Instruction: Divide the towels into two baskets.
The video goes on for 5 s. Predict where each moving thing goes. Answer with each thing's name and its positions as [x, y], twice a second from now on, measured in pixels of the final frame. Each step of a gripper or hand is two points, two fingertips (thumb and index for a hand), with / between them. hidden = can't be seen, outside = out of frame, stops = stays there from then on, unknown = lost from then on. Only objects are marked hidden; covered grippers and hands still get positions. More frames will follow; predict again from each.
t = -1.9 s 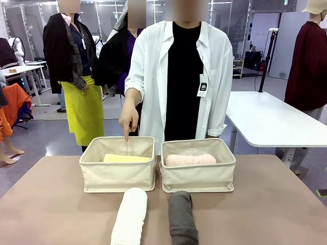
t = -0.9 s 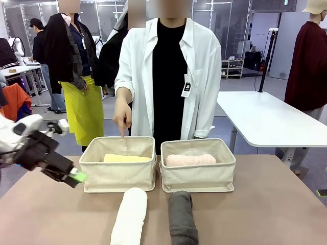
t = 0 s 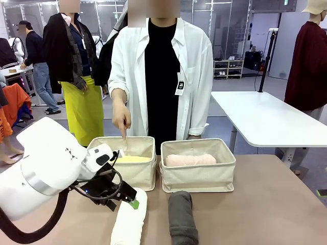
white rolled towel: [130, 219] [130, 219] [131, 219] [131, 219] [121, 209] [94, 195] [82, 179] [84, 162] [90, 149] [105, 151] [118, 156]
robot's left gripper: [138, 206]/[117, 208] [138, 213]/[116, 214] [140, 224]/[120, 225] [138, 226]/[127, 227] [133, 213]/[125, 213] [91, 202]/[89, 197] [71, 182]/[74, 174] [71, 183]/[74, 175] [85, 149]/[88, 142] [111, 144]/[114, 139] [111, 158]/[116, 149]

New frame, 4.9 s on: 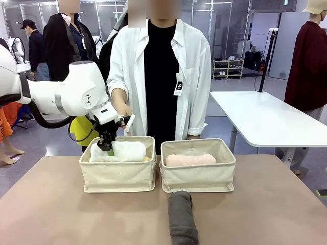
white rolled towel: [118, 153] [119, 170] hidden hidden hidden hidden hidden hidden hidden hidden hidden
hand on the left: [129, 128]/[126, 139] [125, 140]/[122, 148] [125, 142]/[121, 150] [127, 143]/[123, 151] [125, 144]/[121, 152] [126, 144]/[122, 152] [133, 144]/[129, 152] [140, 144]/[136, 152] [147, 142]/[143, 150] stops
hand on the right: [187, 146]/[190, 155] [185, 146]/[188, 155] [183, 145]/[186, 153] [182, 144]/[184, 153] [182, 145]/[185, 153] [183, 145]/[186, 153] [182, 143]/[186, 151] [181, 141]/[185, 148] [189, 134]/[195, 144] [195, 131]/[203, 144] [194, 131]/[201, 144]
robot's left gripper: [112, 155]/[115, 148] [111, 161]/[117, 149] [108, 157]/[114, 143] [110, 160]/[116, 146] [109, 153]/[114, 141] [60, 141]/[70, 138] outside outside stops
robot's right gripper: [318, 192]/[326, 172] [318, 192]/[326, 172] [318, 192]/[326, 172] [318, 192]/[326, 172] [318, 192]/[326, 172] [318, 192]/[326, 172] [318, 192]/[326, 172] [318, 192]/[326, 172] [318, 192]/[326, 172] [317, 192]/[325, 172] [276, 179]/[272, 160]

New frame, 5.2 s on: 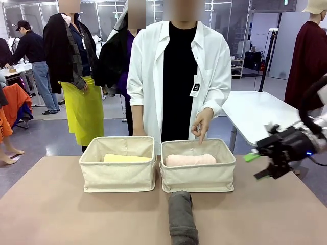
dark gray rolled towel: [182, 220] [182, 220] [182, 220] [182, 220] [184, 222] [185, 223] [194, 209] [205, 179] [213, 176] [215, 165] [208, 148]
hand on the left: [146, 141]/[142, 150] [137, 139]/[133, 149] [133, 140]/[129, 149] [132, 140]/[128, 150] [132, 140]/[128, 150] [134, 140]/[129, 150] stops
hand on the right: [193, 131]/[200, 144] [189, 131]/[197, 146] [189, 131]/[196, 143] [188, 130]/[195, 142] [188, 129]/[195, 140] [190, 129]/[196, 140] [191, 129]/[197, 140] outside outside outside [190, 130]/[196, 140]
robot's right gripper: [255, 178]/[245, 160] [220, 189]/[200, 177] [204, 209]/[179, 201] [188, 214]/[164, 207] [185, 223]/[170, 222] [185, 223]/[171, 222] [191, 208]/[180, 210] [199, 179]/[194, 186] [213, 175]/[214, 184] [208, 173]/[208, 181] [201, 148]/[202, 154]

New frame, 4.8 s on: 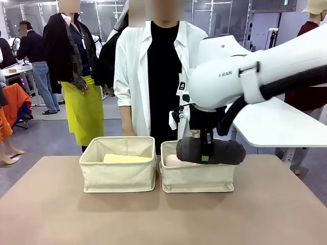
dark gray rolled towel: [211, 151] [204, 143] [199, 151] [199, 161] [198, 170] [198, 174] stops
hand on the left: [136, 140]/[131, 150] [135, 140]/[130, 150] [133, 141]/[129, 151] [129, 143]/[124, 152] [124, 144]/[120, 153] [121, 145]/[117, 154] [122, 145]/[118, 154] [123, 145]/[119, 154] stops
hand on the right: [192, 131]/[197, 140] [189, 129]/[195, 140] outside outside [177, 143]/[180, 152] [178, 144]/[181, 153] [180, 146]/[183, 154] [182, 147]/[185, 155] stops
robot's right gripper: [204, 154]/[204, 161] [198, 145]/[199, 150] [194, 149]/[196, 158] [195, 147]/[196, 157] [195, 146]/[196, 157] [195, 147]/[196, 157] [196, 141]/[197, 151] [231, 141]/[227, 148] [267, 169]/[263, 164] [306, 174]/[312, 161] [317, 179]/[325, 165]

